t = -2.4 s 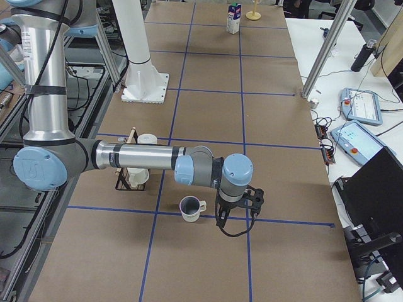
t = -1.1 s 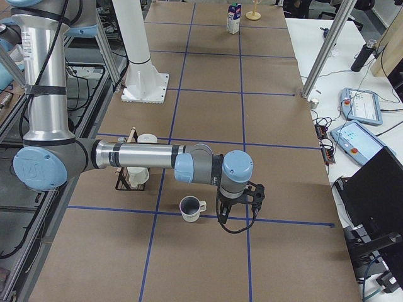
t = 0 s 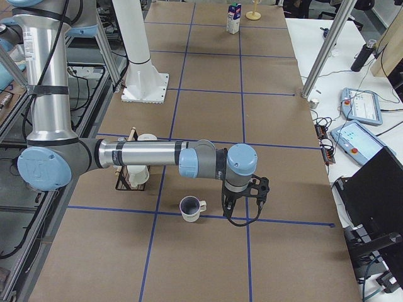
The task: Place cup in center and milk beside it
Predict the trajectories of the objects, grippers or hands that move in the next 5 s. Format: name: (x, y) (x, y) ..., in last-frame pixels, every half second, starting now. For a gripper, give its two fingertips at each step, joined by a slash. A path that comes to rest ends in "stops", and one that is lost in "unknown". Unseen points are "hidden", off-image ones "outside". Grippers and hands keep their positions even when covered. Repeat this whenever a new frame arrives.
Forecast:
white mug with dark interior: (191, 209) (191, 209) (191, 209) (191, 209) (191, 209) (191, 209) (191, 209) (191, 209) (201, 197) (221, 169) (242, 142)
right gripper: (227, 217)/(229, 213) (206, 219)/(209, 215) (186, 221)/(189, 217) (179, 225)/(182, 221) (181, 231)/(184, 226) (180, 230)/(184, 226) (178, 230)/(181, 225) (178, 227)/(181, 223) (191, 212)/(194, 208) (217, 182)/(220, 179) (243, 152)/(246, 150)

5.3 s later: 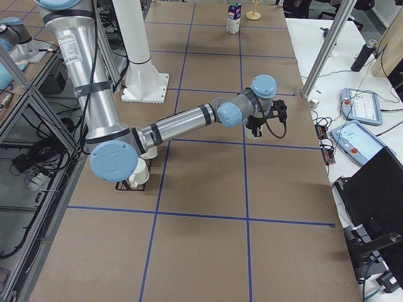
white mug with dark interior: (252, 128) (249, 112) (245, 95) (243, 88) stops
right gripper: (256, 137)/(259, 136) (252, 117)/(255, 114) (249, 97)/(250, 93) (247, 88)/(248, 84) (246, 88)/(247, 83) (245, 87)/(246, 83) (245, 88)/(246, 83) (249, 89)/(250, 84) (257, 90)/(260, 86) (259, 99)/(262, 95) (260, 105)/(264, 101)

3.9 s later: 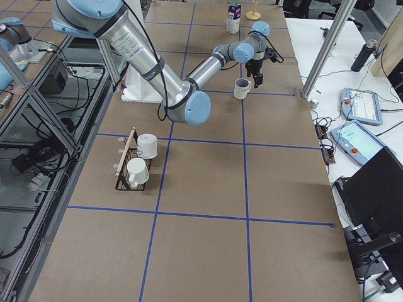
right gripper: (256, 88)/(259, 84) (259, 97)/(262, 93) (261, 105)/(264, 101) (260, 106)/(263, 102) (259, 107)/(262, 102) (258, 107)/(261, 103) (256, 107)/(259, 103) stops

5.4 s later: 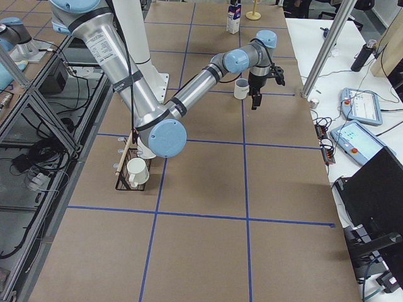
blue and white milk carton: (234, 19) (234, 19) (234, 19) (234, 19) (235, 18) (239, 25) (243, 33) (245, 42) (244, 53) (242, 65) (241, 71)
left gripper: (233, 7)/(234, 4) (233, 7)/(234, 4) (232, 7)/(234, 4) (232, 7)/(234, 4) (235, 6)/(236, 3) (240, 13)/(241, 11) (246, 22)/(247, 19) (250, 31)/(251, 28) (247, 42)/(248, 39) (245, 54)/(245, 50) (243, 54)/(243, 51)

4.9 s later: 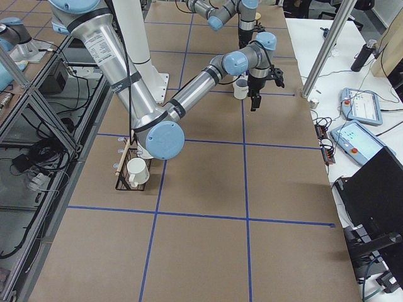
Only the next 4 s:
right gripper: (253, 111)/(256, 107) (258, 122)/(263, 118) (263, 135)/(268, 131) (258, 159)/(262, 156) (252, 183)/(256, 180) (247, 205)/(251, 201) (243, 209)/(246, 206) (239, 214)/(242, 211) (236, 218)/(238, 215)
left gripper: (243, 60)/(244, 57) (242, 42)/(243, 39) (241, 26)/(242, 23) outside outside outside outside outside outside

